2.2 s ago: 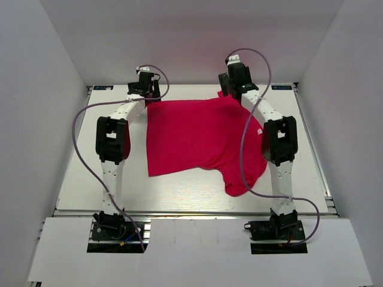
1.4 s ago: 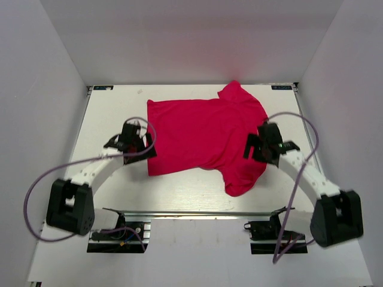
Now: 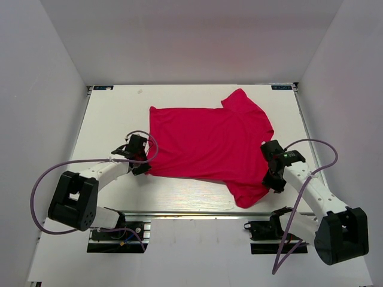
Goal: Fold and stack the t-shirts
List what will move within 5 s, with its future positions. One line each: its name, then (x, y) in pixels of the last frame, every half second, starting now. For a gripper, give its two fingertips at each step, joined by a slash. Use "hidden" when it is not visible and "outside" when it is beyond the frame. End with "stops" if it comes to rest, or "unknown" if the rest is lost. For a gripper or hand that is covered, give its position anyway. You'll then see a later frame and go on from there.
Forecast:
red t-shirt: (213, 146) (213, 147) (212, 147) (212, 136) (210, 128) stops
robot's left gripper: (145, 171)/(145, 171) (133, 163)/(151, 156) (157, 125)/(173, 122) (163, 108)/(179, 107) (160, 98)/(174, 96) (166, 103)/(181, 103) (172, 117)/(187, 118) stops
robot's right gripper: (269, 188)/(275, 191) (256, 163)/(276, 171) (246, 135)/(263, 140) (247, 124)/(263, 128) (244, 111)/(259, 111) (219, 142)/(235, 139) (223, 171)/(236, 169) (221, 177)/(234, 176) (232, 186)/(246, 187) (235, 178)/(244, 180) (234, 182)/(234, 182)

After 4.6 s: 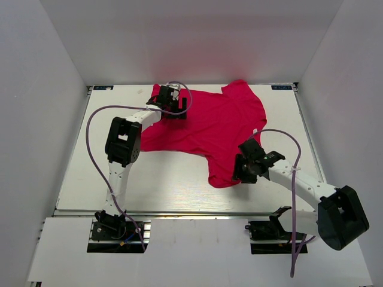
robot's left gripper: (169, 116)/(185, 117) (169, 116)/(185, 117) (169, 116)/(185, 117) (169, 116)/(185, 117) (157, 112)/(174, 113) (138, 145)/(156, 139) (131, 153)/(147, 145) (141, 153)/(150, 149) (148, 152)/(148, 152) stops
robot's right gripper: (232, 179)/(241, 181) (235, 183)/(235, 183) (240, 189)/(240, 189) (231, 183)/(243, 186) (232, 155)/(248, 160) (247, 152)/(263, 159) (232, 153)/(250, 152) (219, 176)/(233, 173) (222, 176)/(222, 176) (220, 174)/(225, 174) (223, 176)/(223, 176)

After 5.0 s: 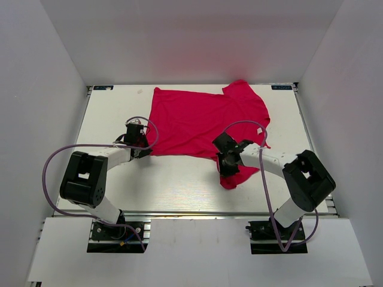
red t-shirt: (211, 129) (212, 131) (211, 135) (210, 137) stops
robot's left gripper: (150, 152)/(150, 152) (150, 152)/(150, 152) (145, 159)/(145, 159) (142, 158)/(142, 158) (142, 159)/(142, 159) (142, 158)/(142, 158) (143, 160)/(143, 160) stops
robot's right gripper: (223, 176)/(223, 176) (229, 177)/(229, 177) (217, 193)/(231, 189) (229, 193)/(241, 193) (231, 194)/(237, 193) (226, 185)/(227, 185) (217, 193)/(227, 190) (213, 186)/(222, 180) (217, 187)/(223, 183) (216, 183)/(216, 183) (208, 179)/(208, 179)

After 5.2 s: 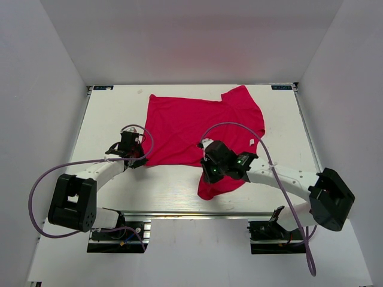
red t-shirt: (206, 139) (207, 141) (212, 150) (212, 150) (210, 149) (210, 144) (211, 136) (212, 133) (212, 131) (211, 129) (210, 129)
robot's left gripper: (145, 162)/(145, 162) (145, 162)/(145, 162) (145, 161)/(145, 161) (143, 164)/(143, 164) (142, 170)/(142, 170) (143, 160)/(143, 160) (148, 139)/(148, 139) (151, 124)/(151, 124) (153, 119)/(153, 119) (154, 117)/(154, 117) (142, 120)/(157, 113)
robot's right gripper: (204, 179)/(204, 179) (230, 193)/(230, 193) (229, 197)/(239, 196) (226, 202)/(239, 200) (229, 209)/(229, 209) (229, 181)/(229, 181) (241, 151)/(241, 151) (239, 134)/(239, 134) (237, 130)/(237, 130) (234, 118)/(234, 118) (239, 120)/(252, 114)

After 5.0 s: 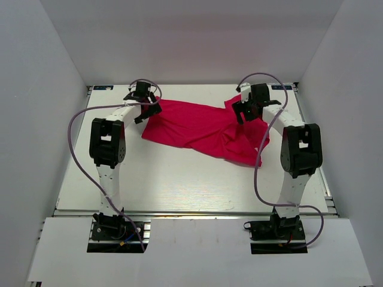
red t-shirt: (210, 129) (210, 129) (210, 129) (210, 129) (209, 130) (207, 139) stops
robot's left gripper: (142, 120)/(157, 113) (134, 126)/(150, 118) (136, 141)/(152, 135) (145, 138)/(149, 136) (143, 140)/(143, 140) (136, 159)/(136, 159) (125, 155)/(142, 146) (126, 143)/(143, 134) (126, 150)/(143, 143) (127, 149)/(145, 142) (131, 150)/(148, 143)
robot's right gripper: (239, 120)/(252, 114) (246, 129)/(264, 130) (248, 158)/(264, 160) (253, 163)/(258, 165) (260, 156)/(260, 156) (267, 165)/(268, 166) (258, 146)/(276, 152) (224, 148)/(237, 146) (227, 148)/(228, 148) (214, 133)/(214, 133) (215, 127)/(229, 128)

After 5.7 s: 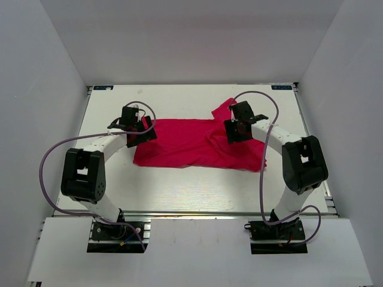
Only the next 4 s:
robot's left gripper: (139, 143)/(156, 137) (149, 141)/(164, 136) stops
robot's right gripper: (230, 142)/(242, 139) (246, 147)/(246, 147) (260, 150)/(260, 150) (247, 146)/(264, 146) (219, 133)/(232, 133) (224, 131)/(237, 129) (229, 136)/(235, 136) (234, 129)/(234, 129) (239, 133)/(244, 132)

